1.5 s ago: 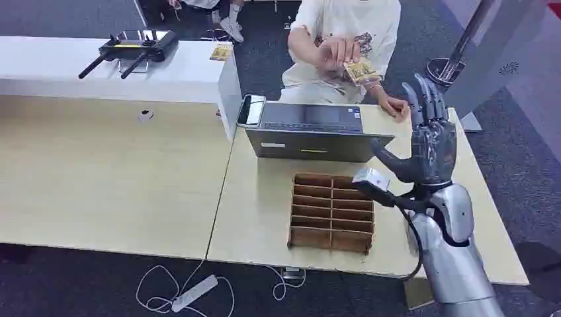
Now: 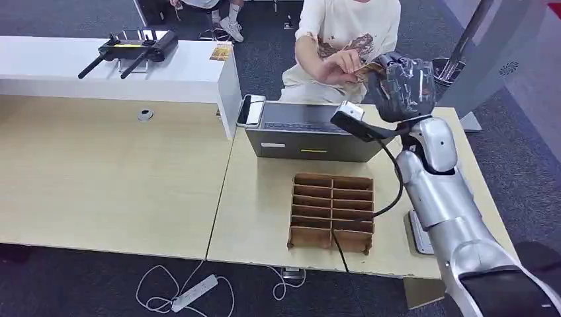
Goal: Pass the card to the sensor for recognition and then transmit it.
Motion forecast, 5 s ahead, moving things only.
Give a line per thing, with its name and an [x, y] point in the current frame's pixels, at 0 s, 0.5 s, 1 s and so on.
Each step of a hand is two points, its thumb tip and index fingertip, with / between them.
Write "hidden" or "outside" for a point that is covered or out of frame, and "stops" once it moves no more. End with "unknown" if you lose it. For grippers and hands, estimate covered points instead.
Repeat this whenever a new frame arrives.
yellow card: [372, 69] [404, 78] [435, 86] [469, 111] [475, 139] [478, 164] [481, 189] [460, 202] [446, 209] [441, 211] [439, 215]
robot hand: [372, 75]/[372, 65] [408, 81]/[414, 73] [445, 87]/[456, 82] [478, 112]/[489, 107] [482, 140]/[495, 135] [486, 166]/[498, 159] [489, 191]/[501, 183] [468, 202]/[478, 194] [454, 208]/[463, 199] [449, 209]/[459, 200] [447, 213]/[456, 204]
human hand on the left: [357, 78]/[362, 68] [324, 87]/[320, 82] [292, 95]/[278, 96] [286, 97]/[269, 98] stops

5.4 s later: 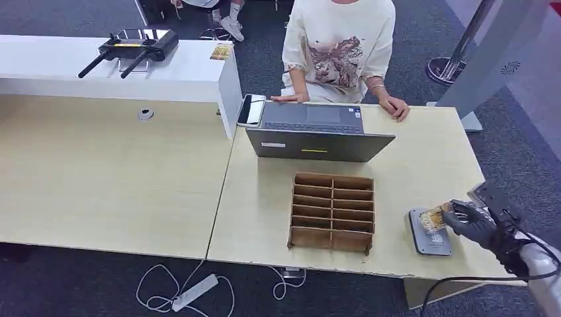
yellow card: [437, 218] [432, 222] [429, 224] [427, 222] [428, 222] [455, 206] [452, 169] [451, 123] [419, 87] [398, 65] [391, 65]
robot hand: [444, 215]/[453, 207] [439, 220]/[447, 210] [436, 222]/[443, 212] [433, 219]/[441, 211] [436, 220]/[444, 211] [462, 206]/[472, 200] [460, 171]/[472, 165] [457, 126]/[470, 119] [421, 91]/[425, 81] [396, 69]/[396, 57] [388, 70]/[387, 57]

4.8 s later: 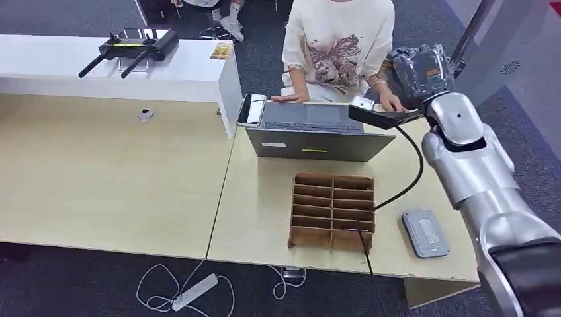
yellow card: [394, 63] [385, 68] [376, 72] [366, 77] hidden hidden hidden hidden hidden hidden hidden
robot hand: [392, 68]/[391, 56] [382, 73]/[380, 57] [373, 77]/[369, 58] [364, 81]/[359, 60] [372, 77]/[366, 17] [400, 69]/[456, 37] [422, 147]/[457, 124] [394, 216]/[455, 180] [381, 241]/[417, 193] [373, 242]/[396, 192] [365, 243]/[374, 191]
human hand on the right: [386, 107]/[394, 116] [378, 98]/[382, 106] [370, 89]/[369, 96] [362, 80]/[357, 86] [321, 81]/[318, 87] [316, 83]/[313, 88] [317, 82]/[314, 87] [312, 77]/[309, 81] [312, 78]/[310, 82] stops

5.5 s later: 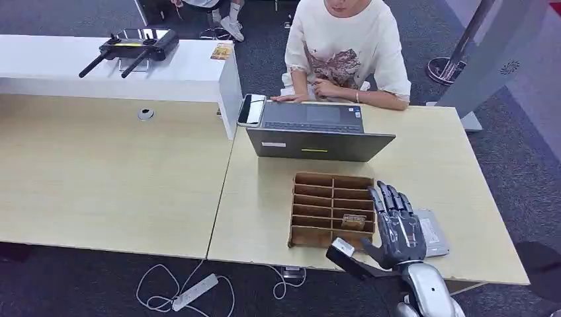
robot hand: [364, 241]/[371, 188] [361, 244]/[367, 194] [359, 247]/[365, 196] [359, 247]/[365, 197] [359, 246]/[365, 197] [359, 247]/[365, 199] [359, 249]/[364, 201] stops

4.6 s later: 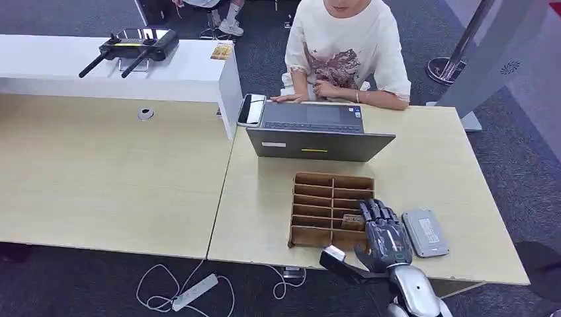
robot hand: [357, 248]/[361, 203] [357, 247]/[360, 203] [357, 247]/[360, 203] [350, 242]/[355, 192] [343, 236]/[349, 183] [349, 230]/[353, 186] [355, 224]/[356, 189] [356, 224]/[357, 191] [356, 227]/[357, 194] [357, 226]/[356, 205] [357, 224]/[354, 212]

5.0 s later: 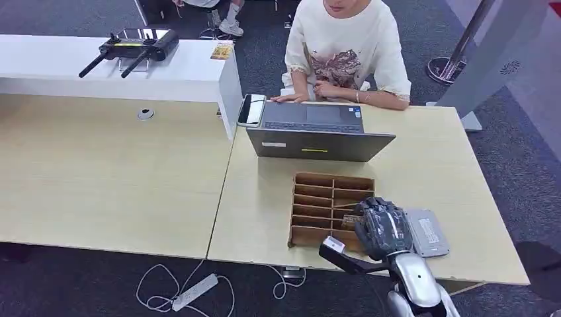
yellow card: [353, 222] [353, 222] [352, 222] [347, 221] [341, 220] [340, 220] [343, 221] [349, 221] [352, 217] [355, 201] [360, 132]
robot hand: [357, 224]/[354, 212] [357, 224]/[354, 213] [353, 225]/[351, 213] [347, 224]/[347, 214] [344, 223]/[345, 215] [344, 222]/[345, 215] [347, 224]/[348, 217] [351, 225]/[352, 218] [357, 221]/[358, 214] [366, 208]/[366, 201] [371, 138]/[373, 131]
human hand on the left: [286, 97]/[271, 98] [286, 97]/[271, 98] [286, 97]/[271, 98] [286, 97]/[271, 98] [286, 97]/[271, 98] [286, 97]/[271, 98] [286, 97]/[271, 98] [286, 97]/[271, 98] [286, 97]/[271, 98] [286, 97]/[271, 98] [297, 98]/[281, 96]

